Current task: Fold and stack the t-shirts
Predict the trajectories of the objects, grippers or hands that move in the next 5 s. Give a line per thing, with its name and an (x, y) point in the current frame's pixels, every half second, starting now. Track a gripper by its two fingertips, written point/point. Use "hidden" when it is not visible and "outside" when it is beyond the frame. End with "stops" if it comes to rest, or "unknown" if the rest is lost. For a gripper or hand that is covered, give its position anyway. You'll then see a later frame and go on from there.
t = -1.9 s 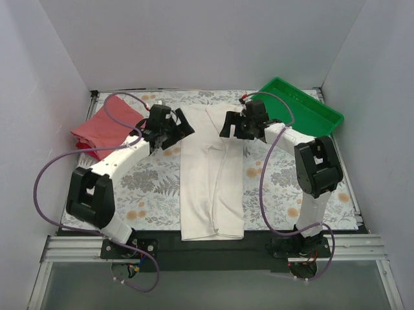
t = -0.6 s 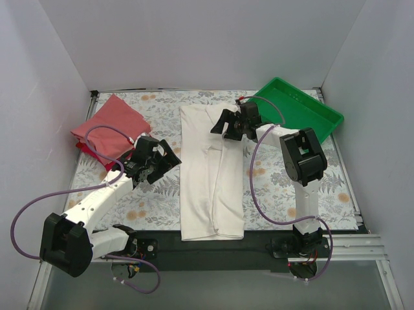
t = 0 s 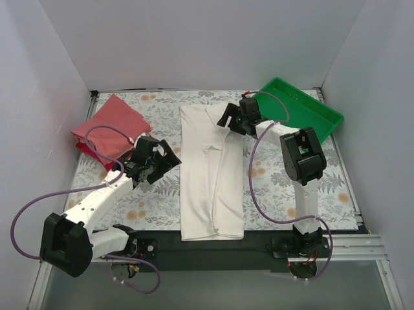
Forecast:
robot's left gripper: (163, 175)/(180, 161) (163, 175)/(180, 161) (163, 176)/(181, 163) (164, 177)/(181, 164) (164, 178)/(181, 165) (164, 178)/(181, 165) (165, 183)/(183, 170) (173, 219)/(191, 208) (176, 241)/(188, 234) (185, 239)/(187, 238) (186, 239)/(187, 239)
robot's right gripper: (218, 124)/(232, 129) (225, 126)/(229, 127) (224, 122)/(224, 122) (212, 125)/(212, 125) (205, 129)/(205, 129) (194, 136)/(201, 133) (196, 137)/(211, 130) (219, 194)/(237, 189) (227, 226)/(243, 221) (230, 238)/(246, 234) (239, 234)/(243, 233)

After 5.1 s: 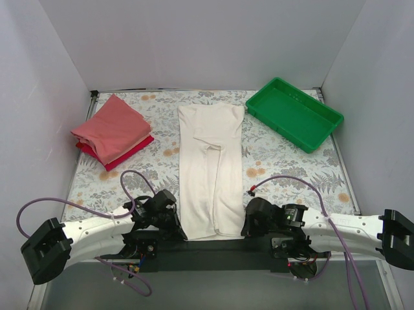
white t-shirt with red Coca-Cola print: (211, 172) (214, 178) (214, 171) (214, 162) (214, 155) stops
robot's left gripper: (186, 239)/(187, 239) (183, 243)/(185, 242) (195, 221)/(197, 221) (198, 193)/(199, 192) (193, 167)/(194, 166) (193, 158)/(194, 157) (184, 159)/(202, 149) (177, 170)/(195, 158) (178, 196)/(190, 189) (182, 195)/(186, 192) (184, 192)/(185, 192)
robot's right gripper: (242, 234)/(243, 234) (245, 245)/(245, 245) (240, 224)/(240, 224) (241, 187)/(241, 187) (238, 164)/(238, 164) (238, 156)/(238, 156) (226, 149)/(243, 149) (233, 167)/(251, 165) (238, 189)/(255, 189) (238, 191)/(252, 192) (238, 191)/(247, 192)

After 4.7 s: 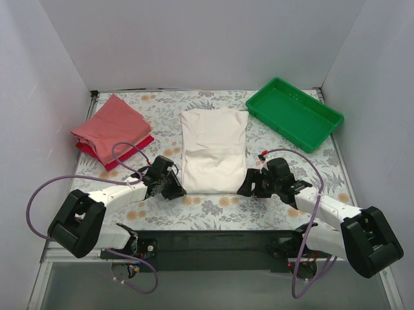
white t-shirt with red Coca-Cola print: (214, 152) (214, 152) (213, 166) (211, 174) (210, 167) (211, 159) (210, 154) (208, 149) (209, 148) stops
robot's left gripper: (182, 194)/(186, 192) (184, 192)/(185, 192) (185, 210)/(186, 210) (188, 225)/(189, 225) (189, 192)/(190, 192) (182, 155)/(183, 154) (176, 134)/(177, 134) (173, 129)/(174, 128) (175, 129)/(176, 128) (172, 134)/(182, 126) (164, 131)/(180, 119)
robot's right gripper: (237, 192)/(250, 192) (242, 192)/(244, 193) (243, 207)/(243, 207) (248, 221)/(248, 221) (246, 188)/(246, 188) (243, 153)/(243, 153) (240, 132)/(240, 132) (234, 122)/(234, 122) (233, 123)/(233, 123) (231, 123)/(237, 124) (233, 113)/(250, 112)

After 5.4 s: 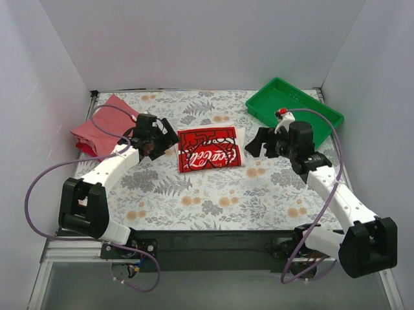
white t-shirt with red Coca-Cola print: (211, 148) (211, 148) (211, 148) (209, 146) (189, 138) (161, 126) (135, 111) (130, 98) (121, 108) (111, 127) (109, 131)
robot's left gripper: (164, 151)/(181, 139) (170, 160)/(185, 150) (180, 149)/(191, 144) (186, 146)/(187, 145) (162, 139)/(163, 139) (135, 114)/(137, 113) (123, 92)/(125, 91) (119, 79)/(121, 79) (91, 97)/(93, 96) (87, 134)/(88, 133) (76, 142)/(91, 127)
robot's right gripper: (245, 146)/(263, 144) (251, 164)/(268, 163) (251, 166)/(269, 165) (252, 168)/(270, 167) (253, 174)/(271, 173) (254, 175)/(272, 174) (254, 178)/(272, 177) (254, 178)/(272, 178) stops

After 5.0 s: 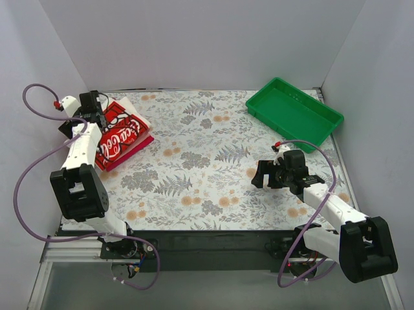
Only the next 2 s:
robot's left gripper: (76, 143)/(91, 128) (80, 124)/(95, 105) (143, 143)/(160, 128) (165, 176)/(184, 166) (163, 175)/(181, 164)
robot's right gripper: (252, 181)/(270, 180) (253, 178)/(271, 177) (256, 173)/(274, 172) (258, 178)/(276, 177) (257, 186)/(275, 186)

